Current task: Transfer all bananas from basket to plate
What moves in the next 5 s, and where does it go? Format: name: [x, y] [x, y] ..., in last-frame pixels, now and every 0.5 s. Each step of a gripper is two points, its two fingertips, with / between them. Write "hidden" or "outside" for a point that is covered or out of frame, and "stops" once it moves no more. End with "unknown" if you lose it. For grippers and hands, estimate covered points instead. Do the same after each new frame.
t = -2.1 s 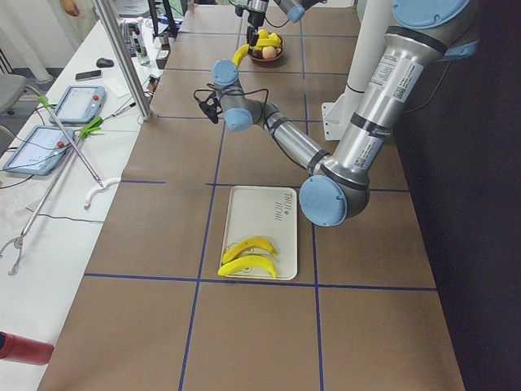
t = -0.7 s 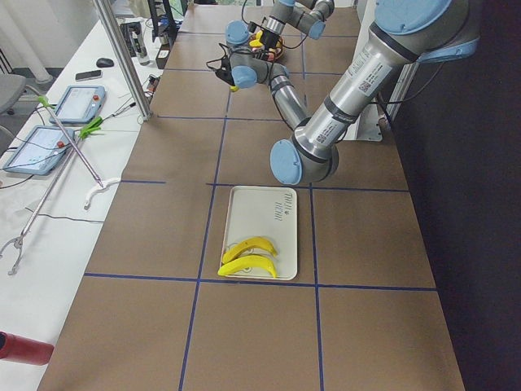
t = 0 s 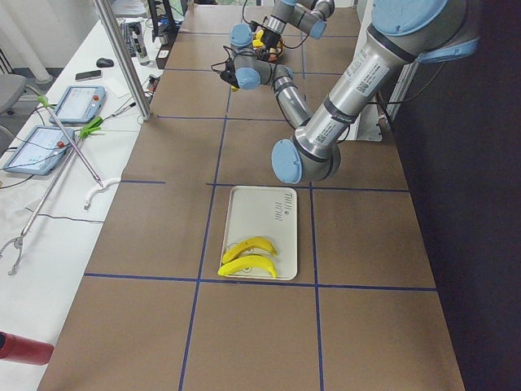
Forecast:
yellow banana: [247, 77] [248, 77] [249, 78] [249, 79] [250, 87] [251, 110] [251, 134] [251, 160] [250, 191] [249, 221] [248, 230]
robot's left gripper: [251, 86]/[235, 77] [250, 87]/[235, 78] [248, 86]/[238, 80] [247, 86]/[240, 82] [247, 88]/[240, 84] [249, 102]/[242, 98] [246, 134]/[240, 129] [240, 175]/[235, 168] [244, 206]/[240, 198] [244, 227]/[240, 219] [240, 235]/[236, 227]
robot's right gripper: [255, 75]/[254, 73] [256, 74]/[255, 72] [258, 75]/[256, 74] [259, 74]/[257, 72] [264, 68]/[260, 64] [260, 60]/[256, 55] [255, 46]/[250, 40] [255, 32]/[249, 25] stops

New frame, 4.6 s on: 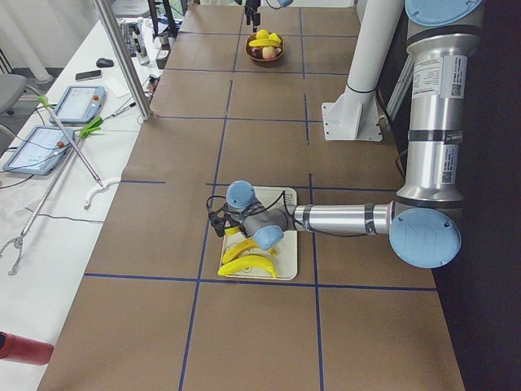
robot's left gripper: [243, 230]/[239, 222] [240, 236]/[233, 222] [236, 215]/[225, 193] [244, 196]/[240, 175] [251, 201]/[249, 180] stops
robot's right gripper: [254, 32]/[248, 26] [254, 32]/[248, 26] [255, 32]/[249, 25] [257, 30]/[253, 22] [258, 29]/[256, 20] [261, 33]/[259, 23] [267, 42]/[265, 31] [274, 47]/[271, 34] [279, 48]/[275, 35] stops

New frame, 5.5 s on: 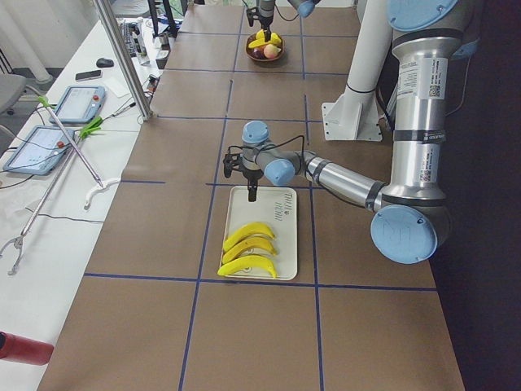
yellow banana: [264, 42] [264, 42] [264, 41] [263, 41] [262, 39] [260, 35] [258, 32] [261, 45] [264, 59] [267, 72] [269, 75]
robot's left gripper: [252, 200]/[252, 181] [251, 201]/[252, 182] [251, 201]/[252, 182] [251, 200]/[252, 181] [251, 200]/[252, 181] [251, 198]/[252, 179] [246, 176]/[247, 157] [250, 140]/[248, 121] [254, 113]/[247, 94] [255, 92]/[244, 75] [258, 89]/[247, 72]
robot's right gripper: [266, 42]/[262, 29] [262, 45]/[259, 32] [263, 45]/[260, 33] [264, 45]/[262, 35] [263, 43]/[261, 38] [260, 37]/[259, 31] [259, 34]/[256, 30] [255, 39]/[252, 35] [256, 55]/[254, 53] [263, 74]/[261, 73] [269, 81]/[267, 80]

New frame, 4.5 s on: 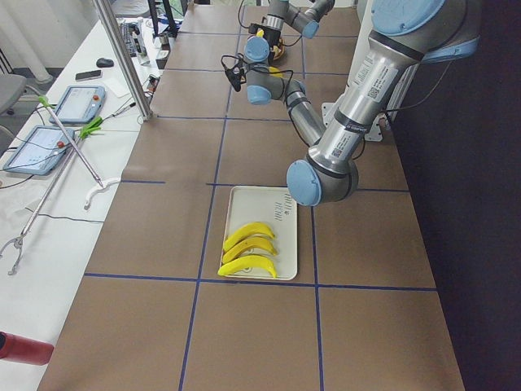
yellow banana: [267, 72] [269, 75] [271, 77] [271, 78] [271, 78] [271, 78] [269, 84] [264, 107] [255, 153] [250, 183] [248, 203]
robot's left gripper: [255, 92]/[244, 75] [258, 89]/[247, 72] [262, 91]/[251, 74] [264, 92]/[254, 75] [262, 87]/[256, 78] [261, 85]/[257, 79] [260, 87]/[257, 81] [252, 113]/[248, 107] [243, 161]/[239, 155] [241, 203]/[237, 197] [236, 220]/[232, 214]
robot's right gripper: [263, 74]/[261, 73] [269, 81]/[267, 80] [271, 82]/[268, 81] [271, 82]/[268, 81] [271, 82]/[269, 82] [272, 83]/[269, 82] [273, 77]/[267, 76] [265, 69]/[261, 66] [258, 64]/[255, 57] [253, 47]/[248, 39] [252, 35]/[246, 26]

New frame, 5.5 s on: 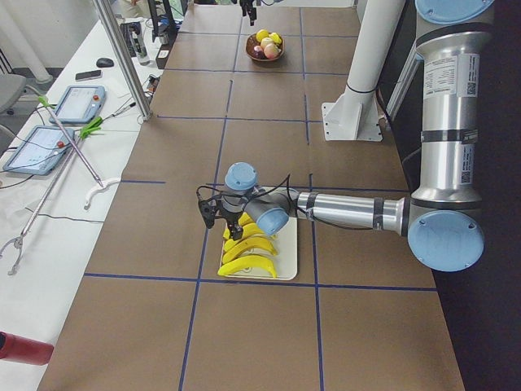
robot's left gripper: [231, 236]/[222, 216] [228, 248]/[227, 222] [227, 267]/[235, 241] [240, 274]/[247, 247] [247, 290]/[251, 261] [247, 293]/[252, 263] stops
robot's right gripper: [252, 25]/[245, 16] [255, 7]/outside outside [266, 2]/outside stops

